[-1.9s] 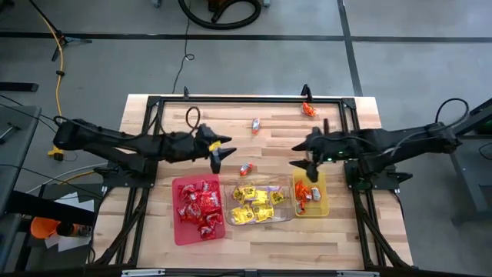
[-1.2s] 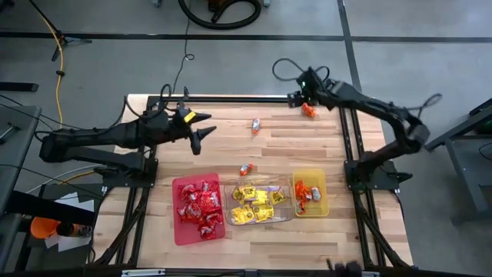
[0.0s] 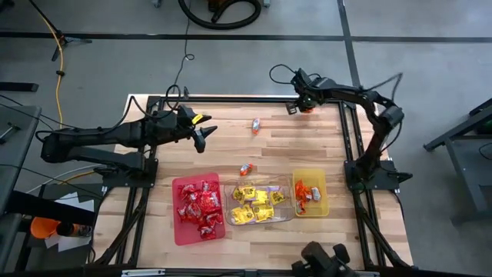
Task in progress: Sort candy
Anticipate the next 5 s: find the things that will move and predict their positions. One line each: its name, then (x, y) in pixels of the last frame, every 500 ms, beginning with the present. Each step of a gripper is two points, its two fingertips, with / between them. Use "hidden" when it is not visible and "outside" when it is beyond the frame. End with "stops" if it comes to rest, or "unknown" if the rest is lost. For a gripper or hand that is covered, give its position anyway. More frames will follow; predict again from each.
orange wrapped candy: (307, 109) (287, 131) (271, 148) hidden hidden hidden (313, 207) stops
robot's left gripper: (212, 118)/(217, 127) (210, 118)/(214, 127) (213, 125)/(216, 134) (215, 128)/(218, 134) (217, 132)/(220, 139) (217, 132)/(220, 139) (220, 132)/(222, 140) (227, 136)/(230, 145) (246, 153)/(252, 159) (245, 166)/(252, 171) (252, 167)/(253, 168)
robot's right gripper: (301, 109)/(302, 109) (276, 110)/(276, 110) (278, 155)/(278, 155) (312, 178)/(312, 178) (317, 190)/(317, 190) (310, 193)/(314, 183) (284, 161)/(289, 149) (286, 150)/(290, 138) stops

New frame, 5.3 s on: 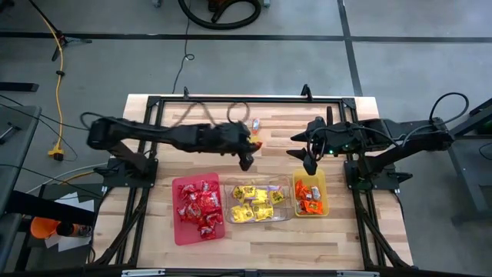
orange and silver candy: (256, 145) (272, 164) (300, 180) (313, 189) (308, 195) stops
robot's left gripper: (258, 148)/(258, 148) (268, 168)/(268, 168) (308, 183)/(308, 184) (315, 186)/(315, 192) (303, 176)/(304, 188) (260, 154)/(262, 166) (226, 150)/(228, 160) (218, 142)/(219, 152) (211, 137)/(213, 149) (206, 133)/(208, 145) (206, 134)/(209, 147)
robot's right gripper: (287, 152)/(291, 140) (292, 154)/(295, 142) (299, 144)/(303, 133) (295, 147)/(299, 136) (295, 147)/(298, 136) (294, 145)/(298, 133) (284, 147)/(288, 135) (253, 134)/(261, 128) (253, 134)/(263, 132) (251, 127)/(261, 124) (251, 131)/(260, 128)

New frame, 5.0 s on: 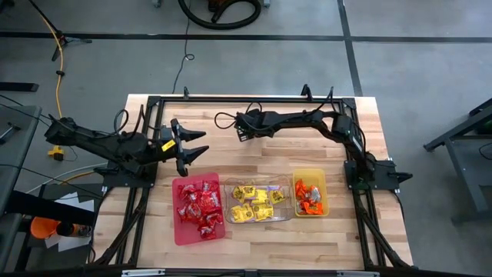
orange and silver candy: hidden hidden (290, 139) (307, 174) (308, 191) stops
robot's left gripper: (206, 134)/(209, 147) (200, 129)/(204, 140) (198, 125)/(202, 136) (197, 124)/(201, 133) (198, 125)/(201, 133) (199, 127)/(202, 136) (203, 144)/(201, 155) (178, 140)/(178, 141) (175, 147)/(175, 148) (185, 152)/(185, 152) (194, 160)/(194, 160)
robot's right gripper: (251, 131)/(260, 128) (260, 125)/(260, 125) (288, 140)/(288, 140) (312, 178)/(312, 178) (314, 191)/(315, 189) (299, 186)/(304, 178) (277, 160)/(277, 148) (275, 144)/(275, 143) (274, 132)/(274, 132) (274, 138)/(274, 138) (274, 146)/(274, 146)

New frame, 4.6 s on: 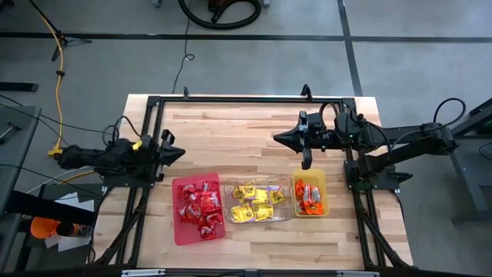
robot's left gripper: (185, 152)/(185, 152) (194, 159)/(194, 159) stops
robot's right gripper: (274, 138)/(274, 138) (274, 148)/(274, 147) (294, 163)/(294, 163) (314, 164)/(314, 164) (308, 170)/(308, 170) (303, 170)/(303, 170) (302, 161)/(302, 161) (302, 162)/(302, 162) (306, 158)/(306, 158) (310, 158)/(310, 158) (309, 160)/(309, 160)

